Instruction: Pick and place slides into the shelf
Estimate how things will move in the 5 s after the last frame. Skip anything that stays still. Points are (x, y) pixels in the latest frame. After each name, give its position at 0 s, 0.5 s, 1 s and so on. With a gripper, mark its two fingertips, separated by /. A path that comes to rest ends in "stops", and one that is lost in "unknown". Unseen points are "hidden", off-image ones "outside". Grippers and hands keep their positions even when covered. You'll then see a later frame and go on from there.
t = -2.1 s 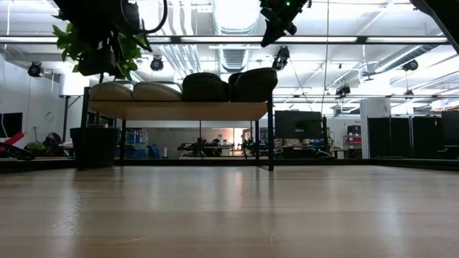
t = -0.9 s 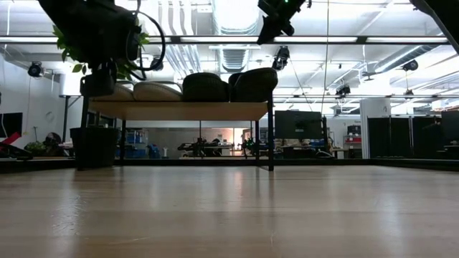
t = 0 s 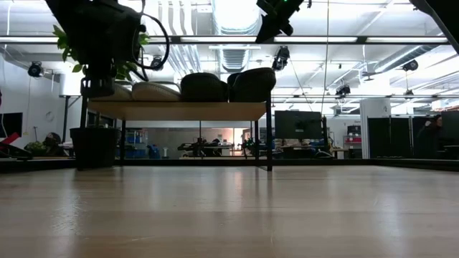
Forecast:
robot's left gripper: (110, 77)/(110, 77) (111, 71)/(111, 71) (109, 72)/(109, 72) (106, 74)/(106, 74) (100, 67)/(101, 72) (151, 37)/(153, 35) (166, 54)/(167, 54) (149, 72)/(149, 77) (148, 72)/(148, 75) (145, 76)/(145, 78) (130, 74)/(129, 76)

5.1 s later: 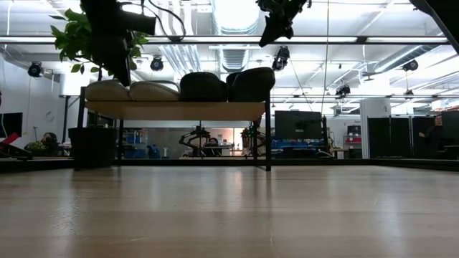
robot's left gripper: (128, 73)/(127, 75) (165, 33)/(166, 34) (191, 45)/(193, 51) (199, 62)/(201, 68) (202, 74)/(203, 81) (199, 79)/(200, 82) (198, 79)/(198, 80) (190, 82)/(190, 82) (190, 73)/(190, 76) (190, 69)/(191, 76) (190, 26)/(197, 26)
robot's right gripper: (260, 46)/(260, 46) (260, 46)/(260, 46) (261, 46)/(261, 46) (261, 47)/(261, 47) (261, 47)/(261, 47) (261, 47)/(261, 47) (261, 47)/(261, 47) (262, 47)/(262, 47) (262, 47)/(262, 47) (263, 48)/(263, 48) (254, 35)/(254, 35)

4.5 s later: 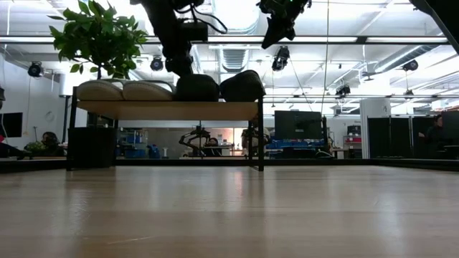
black slide: (242, 87) (242, 87) (242, 87) (242, 86) (242, 84) (242, 82) (242, 78) (241, 71) (232, 57) (224, 54) (221, 61)
robot's left gripper: (190, 69)/(191, 76) (190, 26)/(197, 26) outside outside outside outside stops
robot's right gripper: (263, 48)/(263, 48) (254, 35)/(254, 35) (250, 35)/(249, 36) (243, 62)/(241, 61) (243, 74)/(242, 71) (241, 79)/(240, 78) (231, 72)/(231, 72) (232, 69)/(232, 69) (238, 63)/(238, 63) (228, 48)/(228, 48) (230, 63)/(230, 63)

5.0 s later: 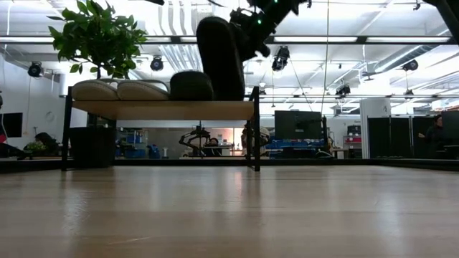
black slide: (221, 61) (227, 62) (231, 66) (235, 69) (237, 73) (239, 75) (239, 75) (239, 75) (239, 74) (239, 74) (239, 68)
robot's right gripper: (230, 63)/(230, 63) (234, 68)/(234, 68) (235, 72)/(235, 72) (235, 79)/(235, 79) (243, 79)/(243, 79) (243, 78)/(246, 79) (254, 40)/(256, 44) (271, 26)/(268, 28) (257, 50)/(258, 47) (250, 64)/(253, 60) (250, 51)/(251, 49)

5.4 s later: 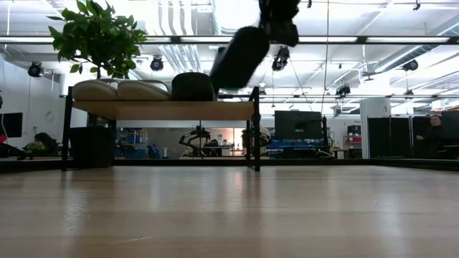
white slide: (96, 90) (93, 90) (91, 90) (89, 90) stops
white slide: (143, 90) (141, 90) (138, 90) (136, 90) stops
black slide: (194, 87) (191, 87) (189, 86) (187, 86) (187, 86) (187, 86) (187, 86) (187, 86) (187, 86) (184, 86) (183, 86)
black slide: (239, 60) (236, 66) (233, 72) (232, 78) (233, 82) (233, 82) (233, 82) (233, 82) (233, 82) (230, 82) (229, 82)
wooden shelf with black metal legs: (164, 120) (162, 120) (160, 120) (158, 120) stops
robot's right gripper: (257, 40)/(257, 37) (262, 64)/(261, 62) (248, 64)/(247, 62) (234, 75)/(234, 72) (223, 65)/(225, 59) (231, 1)/(239, 3) (258, 36)/(258, 36) (266, 77)/(266, 77) (262, 82)/(262, 82) (250, 82)/(250, 82) (249, 61)/(250, 61)

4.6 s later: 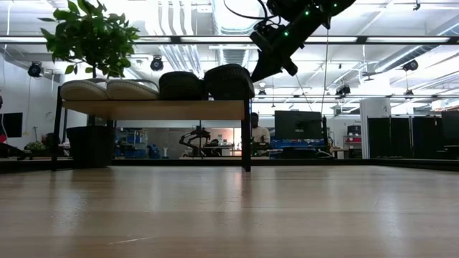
robot's left gripper: outside outside outside outside (101, 3)/(101, 3) (106, 7)/(106, 7) (114, 47)/(114, 47) (117, 29)/(117, 29) (118, 21)/(118, 21) (121, 27)/(121, 27) (121, 27)/(121, 27)
robot's right gripper: (250, 81)/(250, 81) (245, 21)/(245, 21) outside outside outside outside (269, 15)/(269, 15) (255, 24)/(255, 24) (289, 32)/(289, 32) (348, 18)/(348, 18) (358, 46)/(358, 46)

